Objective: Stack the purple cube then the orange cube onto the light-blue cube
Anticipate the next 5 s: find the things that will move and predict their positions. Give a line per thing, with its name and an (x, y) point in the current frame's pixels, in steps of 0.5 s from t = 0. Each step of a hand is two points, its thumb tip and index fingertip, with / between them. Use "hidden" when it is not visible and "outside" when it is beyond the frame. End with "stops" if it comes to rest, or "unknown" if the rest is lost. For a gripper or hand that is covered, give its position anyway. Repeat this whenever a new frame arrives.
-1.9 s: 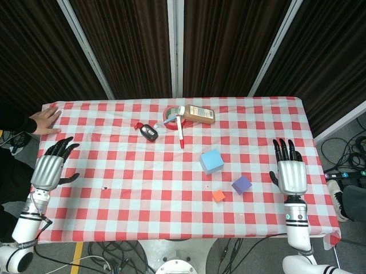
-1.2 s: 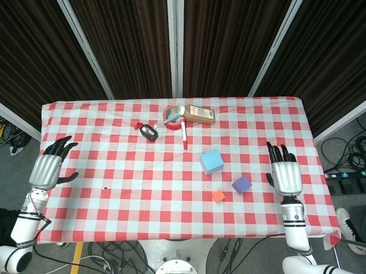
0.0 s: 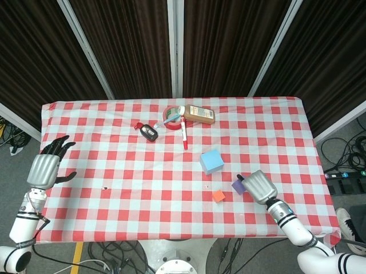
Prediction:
purple cube: (241, 185) (241, 185) (242, 185) (237, 176) (228, 160) (223, 154) (220, 155) (218, 156) (215, 157) stops
left robot hand: (76, 172)/(75, 143) (75, 172)/(75, 143) (76, 173)/(75, 143) (76, 173)/(76, 143) (76, 172)/(74, 142) (73, 171)/(71, 141) (72, 170)/(69, 140) (71, 170)/(68, 140) stops
right robot hand: (245, 192)/(237, 175) (245, 192)/(236, 174) (246, 192)/(236, 174) (243, 184)/(234, 163) (234, 169)/(228, 146) (228, 162)/(223, 141) (226, 163)/(221, 143) (223, 164)/(217, 144) (219, 164)/(213, 144) (218, 164)/(212, 144) (218, 164)/(209, 139)

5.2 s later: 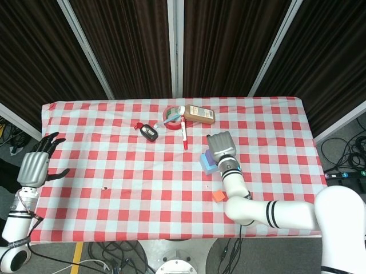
orange cube: (218, 196) (218, 196) (218, 196) (218, 196) (218, 196) (217, 196) (215, 195) (204, 181) (207, 153) hidden (217, 151)
left robot hand: (69, 169)/(65, 139) (69, 170)/(66, 140) (70, 171)/(68, 141) (70, 171)/(67, 141) (69, 171)/(67, 141) (68, 171)/(65, 141) (67, 171)/(64, 142) (68, 172)/(65, 143) (71, 173)/(68, 143) (73, 173)/(71, 143) (74, 173)/(72, 143)
right robot hand: (218, 164)/(208, 136) (220, 176)/(208, 150) (221, 197)/(211, 175) (222, 201)/(212, 181) (222, 201)/(211, 183) (221, 201)/(209, 184) (219, 200)/(208, 185) (209, 187)/(197, 170) (212, 160)/(201, 142) (219, 153)/(208, 136) (221, 157)/(211, 139)

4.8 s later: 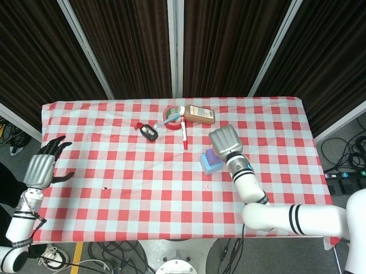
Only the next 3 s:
right robot hand: (221, 156)/(211, 139) (220, 157)/(210, 140) (220, 158)/(210, 141) (220, 158)/(210, 140) (220, 158)/(208, 136) (224, 149)/(213, 121) (277, 157)/(276, 124)

